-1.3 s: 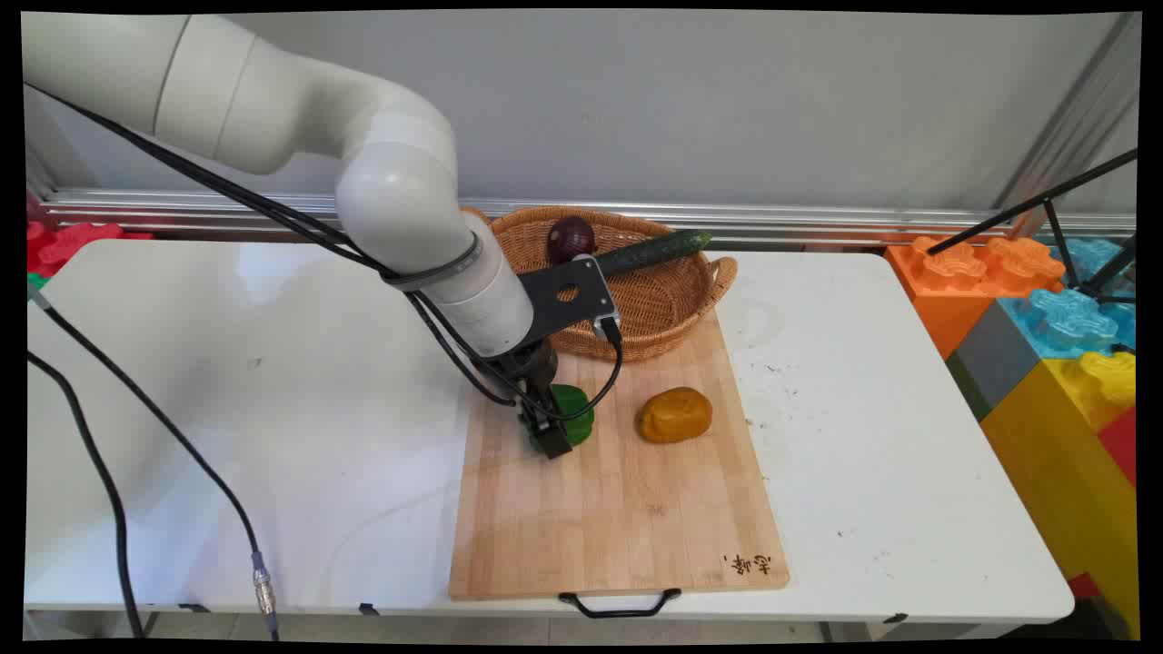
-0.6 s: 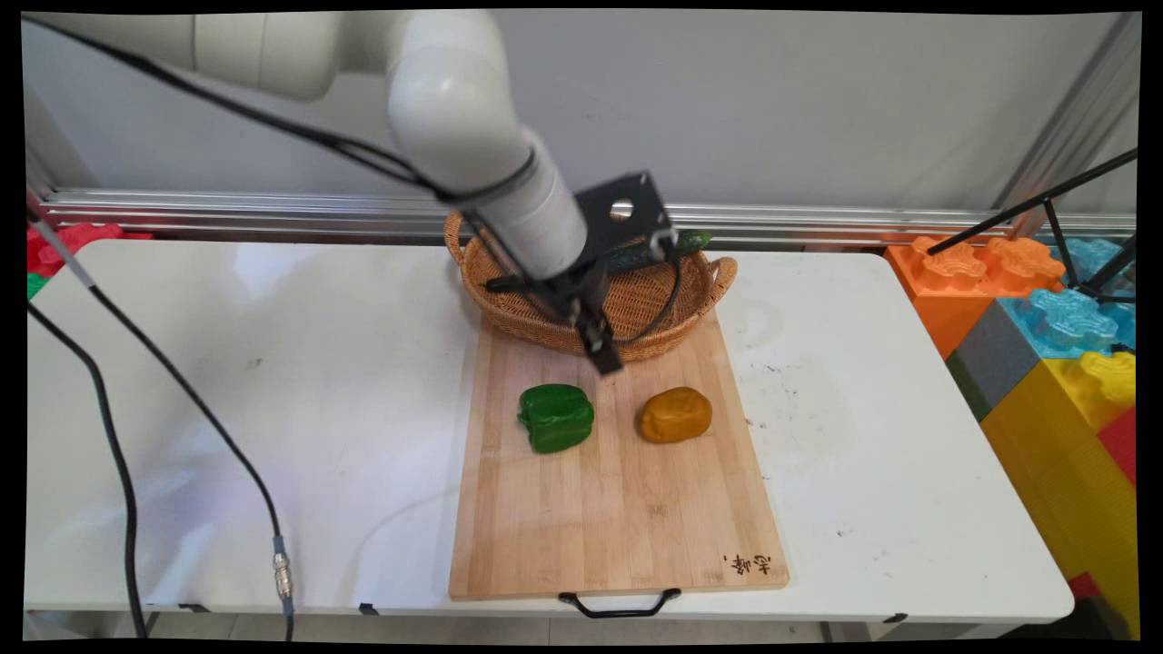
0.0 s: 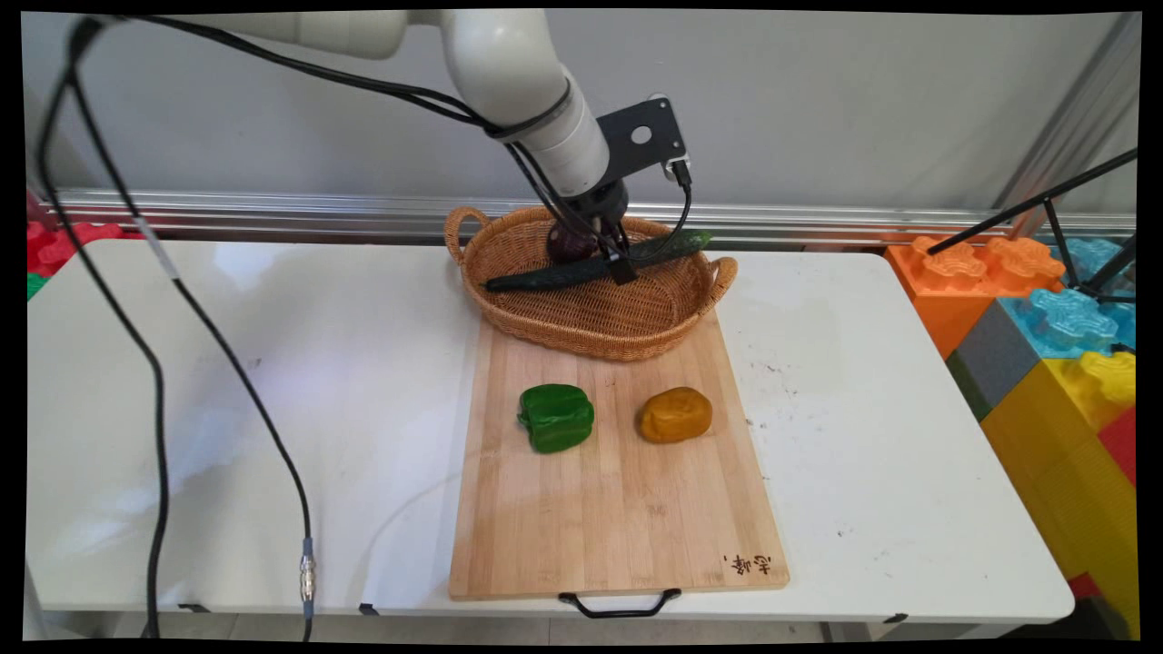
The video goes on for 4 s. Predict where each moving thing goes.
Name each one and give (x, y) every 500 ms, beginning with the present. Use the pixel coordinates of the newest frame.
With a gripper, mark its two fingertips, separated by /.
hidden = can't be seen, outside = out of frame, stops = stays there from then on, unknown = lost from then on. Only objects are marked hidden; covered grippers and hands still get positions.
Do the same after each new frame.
dark green cucumber: (602, 265) (602, 265) (602, 265) (600, 264) (609, 246) (621, 267) (627, 322) (595, 428) (589, 468)
robot gripper: (625, 282)/(611, 242) (631, 284)/(616, 245) (635, 284)/(622, 248) (627, 277)/(620, 251) (636, 259)/(629, 232) (656, 281)/(647, 252) (669, 337)/(661, 304) (642, 449)/(638, 409) (630, 496)/(626, 451)

